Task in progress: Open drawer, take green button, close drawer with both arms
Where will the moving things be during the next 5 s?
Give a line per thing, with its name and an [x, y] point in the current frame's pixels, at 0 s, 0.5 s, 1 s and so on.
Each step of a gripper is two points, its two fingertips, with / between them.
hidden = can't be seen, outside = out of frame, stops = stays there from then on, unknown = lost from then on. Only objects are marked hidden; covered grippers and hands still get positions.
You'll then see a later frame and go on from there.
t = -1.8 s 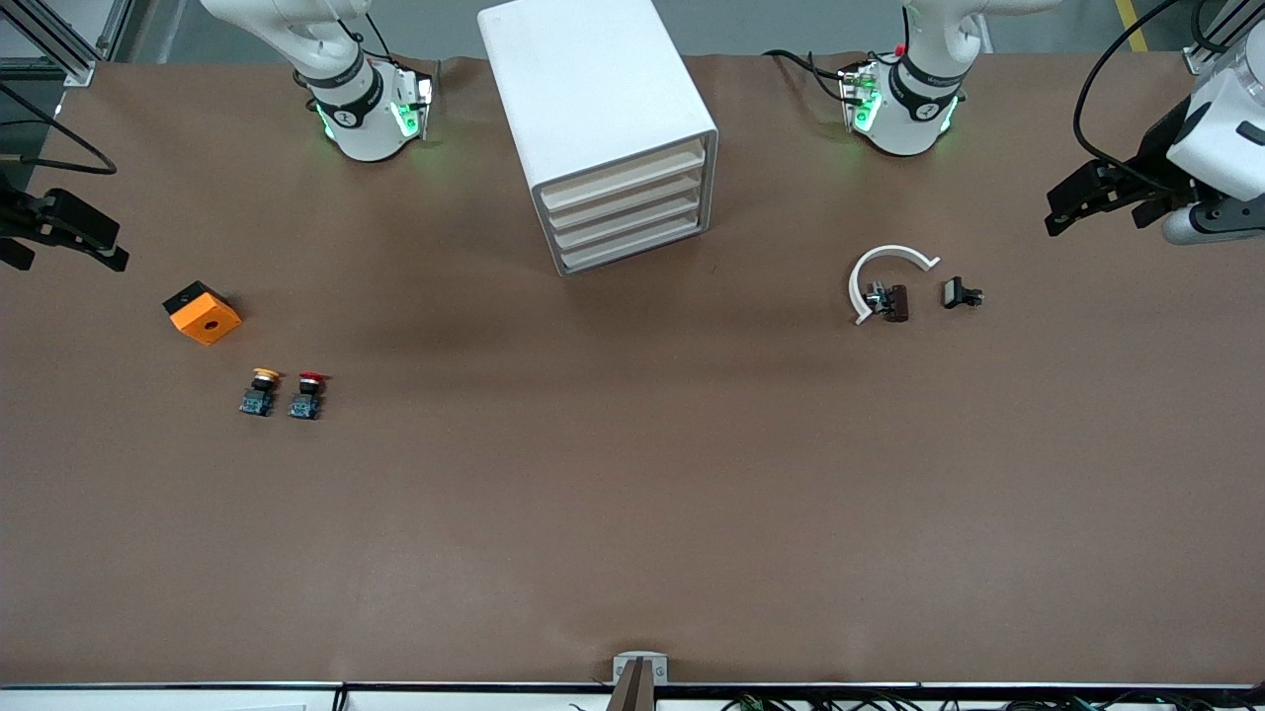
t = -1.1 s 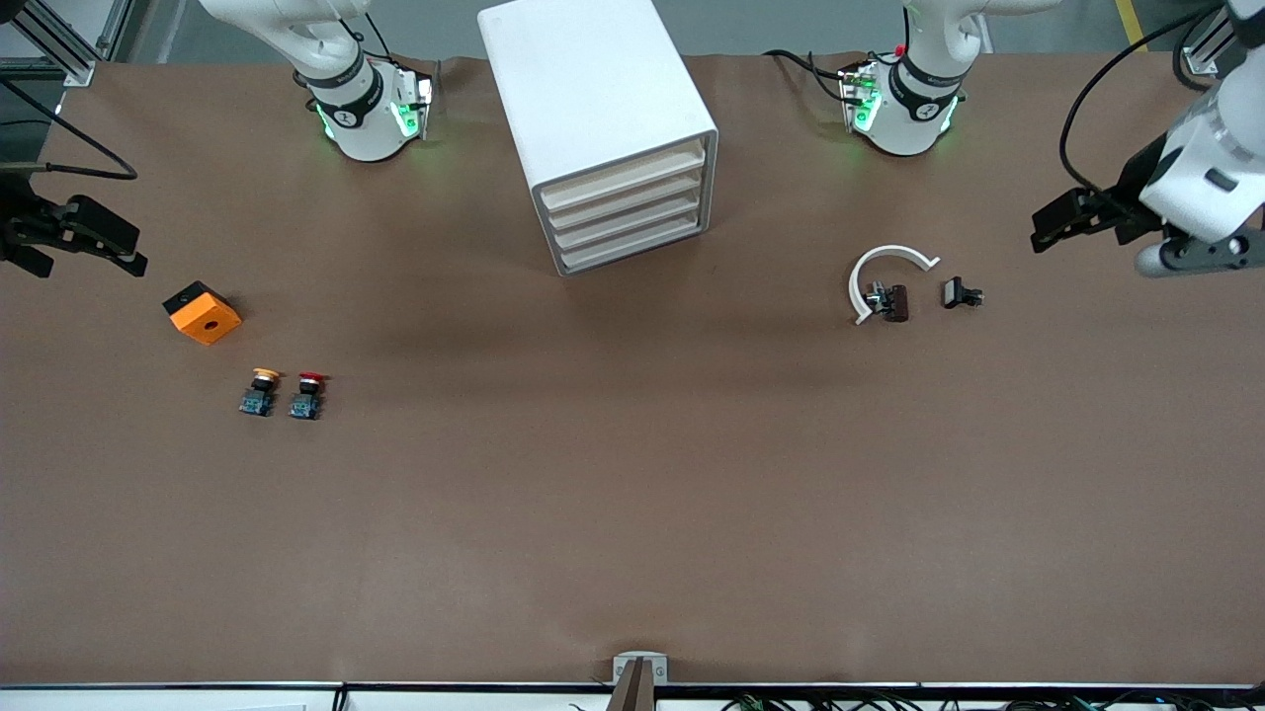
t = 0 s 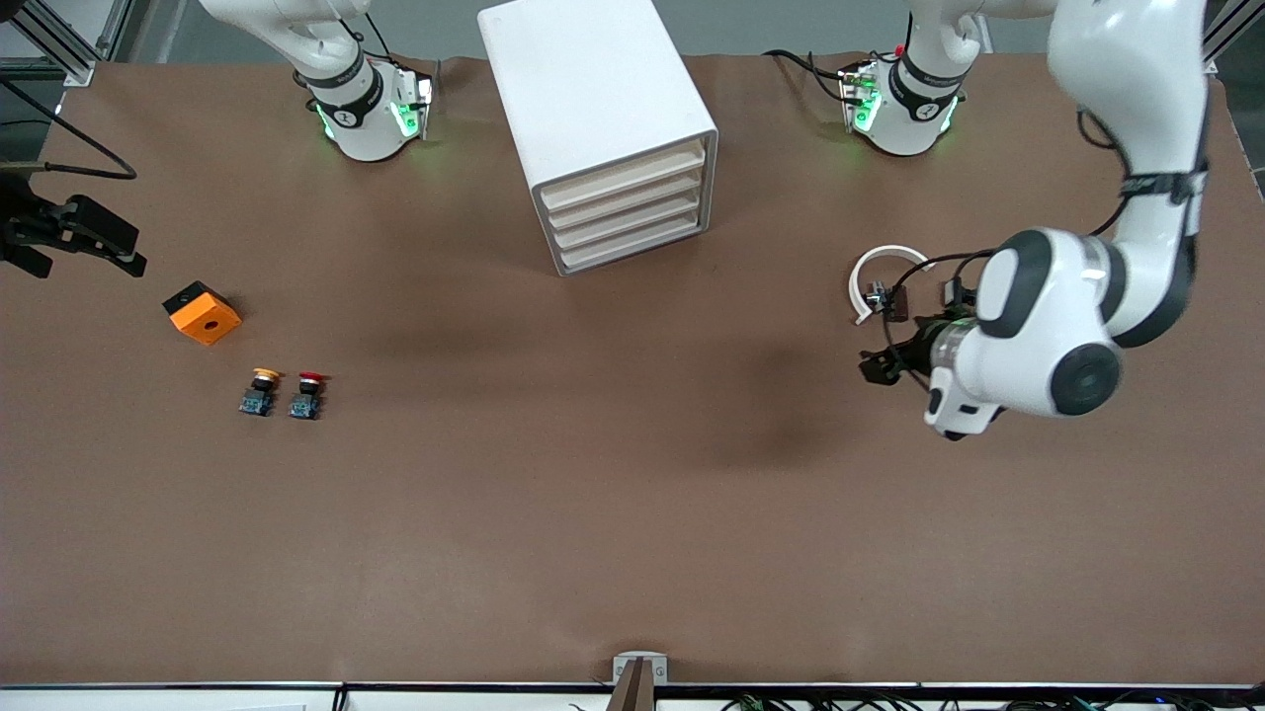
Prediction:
white drawer: [605, 158] [605, 158] [605, 158] [605, 158] [605, 158] [605, 158] [605, 158] [606, 162] [612, 176] [621, 198] [631, 219]
green push button: hidden hidden hidden hidden hidden hidden hidden hidden [621, 213] [629, 232] [639, 253]
robot's left gripper: [864, 357]/[912, 324] [785, 364]/[813, 318] [744, 327]/[768, 283] [697, 286]/[706, 245] [667, 259]/[667, 226] [653, 239]/[651, 213] [646, 225]/[644, 204] [644, 218]/[643, 208] [648, 228]/[648, 223] [661, 259]/[660, 253] [667, 279]/[666, 271]
robot's right gripper: [52, 270]/[139, 269] [52, 270]/[139, 269] [52, 270]/[139, 269] [52, 270]/[139, 269] [52, 270]/[139, 269] [51, 270]/[139, 269] [51, 270]/[138, 269] [51, 270]/[139, 269] [51, 270]/[139, 269] [122, 264]/[205, 270] [329, 224]/[396, 257]

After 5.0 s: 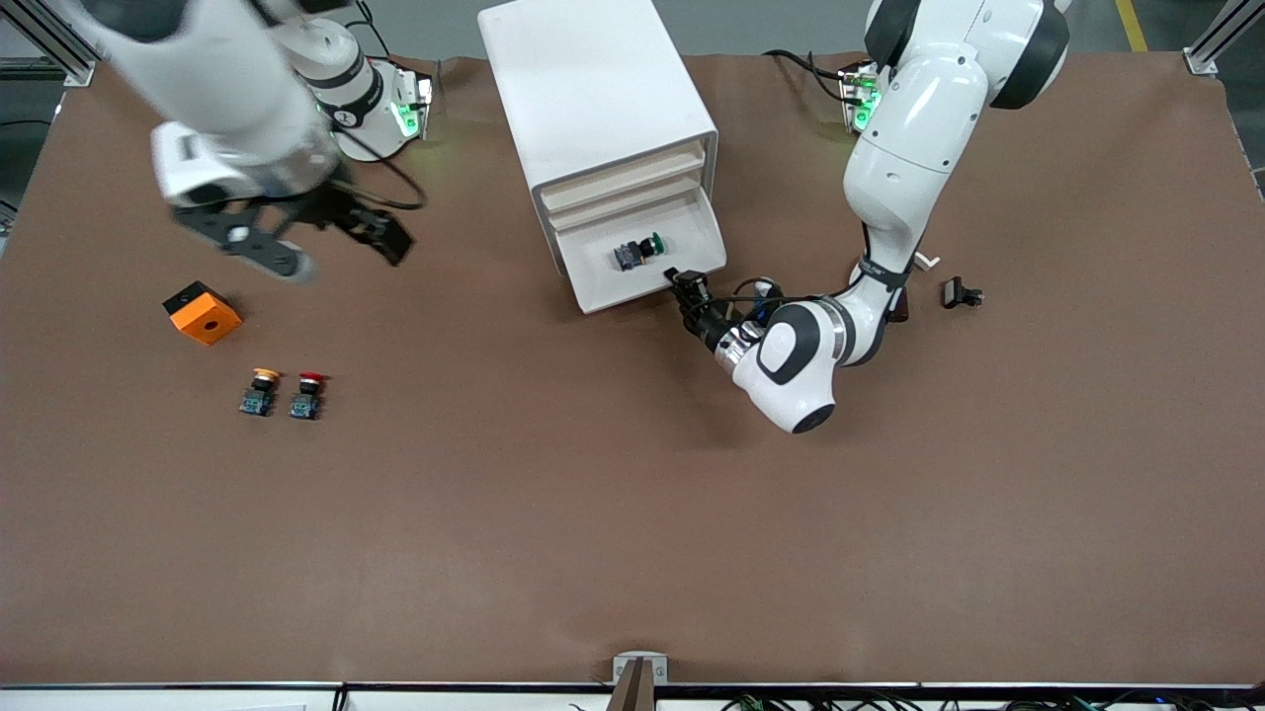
green push button: [638, 253] [645, 264] [646, 267] [646, 267] [646, 267] [646, 267] [646, 267] [646, 267] [646, 267] [643, 272] [565, 297]
robot's left gripper: [667, 279]/[666, 271] [677, 292]/[675, 283] [688, 326]/[685, 298] [719, 375]/[713, 332] [767, 408]/[775, 353] [832, 408]/[851, 347] [849, 386]/[889, 335] [839, 354]/[888, 309] [828, 368]/[875, 325] [807, 385]/[855, 346] [765, 391]/[815, 361]
robot's right gripper: [325, 225]/[392, 257] [475, 221]/[526, 266] [562, 244]/[600, 291] [602, 261]/[634, 306] [610, 253]/[642, 295] [617, 249]/[649, 291] [627, 254]/[650, 285] [626, 256]/[647, 285] [629, 262]/[643, 281] [629, 263]/[643, 282] [551, 263]/[569, 283]

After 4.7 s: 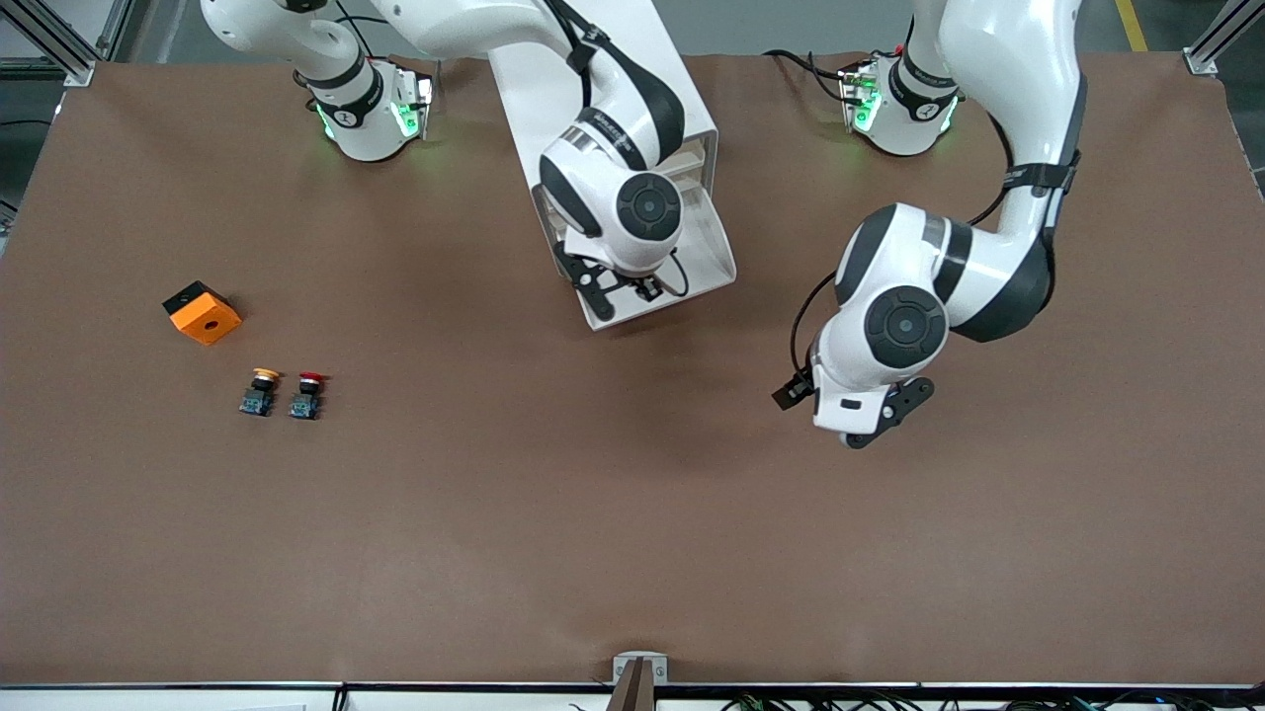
white drawer: [638, 235] [638, 235] [638, 235] [638, 235] [632, 222] [613, 177] [605, 158] stops
green push button: [642, 275] [522, 310] [401, 345] [319, 378] [335, 396] [355, 395] stops
robot's left gripper: [790, 391]/[838, 355] [751, 383]/[801, 356] [695, 337]/[747, 322] [682, 336]/[733, 323] [657, 303]/[706, 296] [628, 256]/[675, 248] [617, 241]/[664, 231] [658, 316]/[707, 296] [768, 381]/[819, 351] [892, 367]/[948, 336] [1016, 309]/[1087, 290]
robot's right gripper: [617, 259]/[631, 280] [501, 267]/[523, 285] [357, 327]/[386, 335] [291, 399]/[319, 401] [320, 415]/[345, 415] [336, 408]/[361, 408] [340, 407]/[364, 407] [328, 408]/[369, 408] [289, 402]/[347, 403] [210, 352]/[278, 355] [88, 306]/[165, 305]

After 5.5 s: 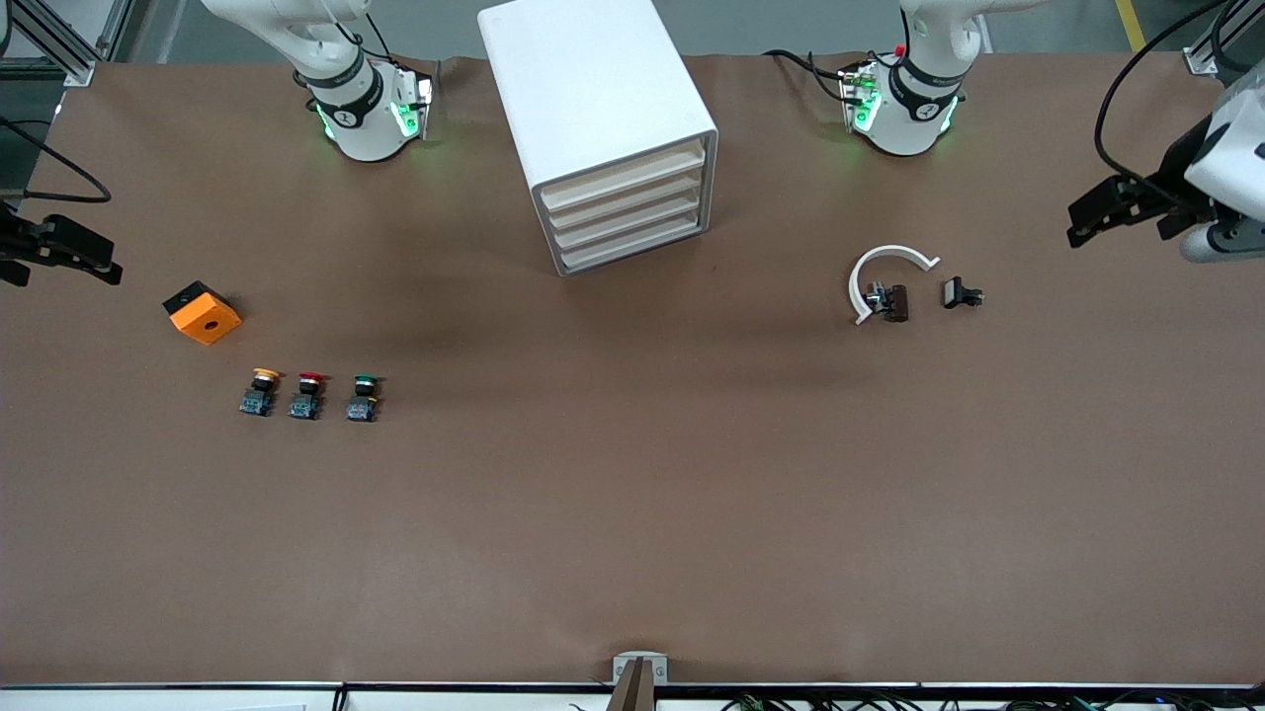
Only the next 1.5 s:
robot's left gripper: [1072, 242]/[1155, 234] [1063, 202]/[1149, 198] stops

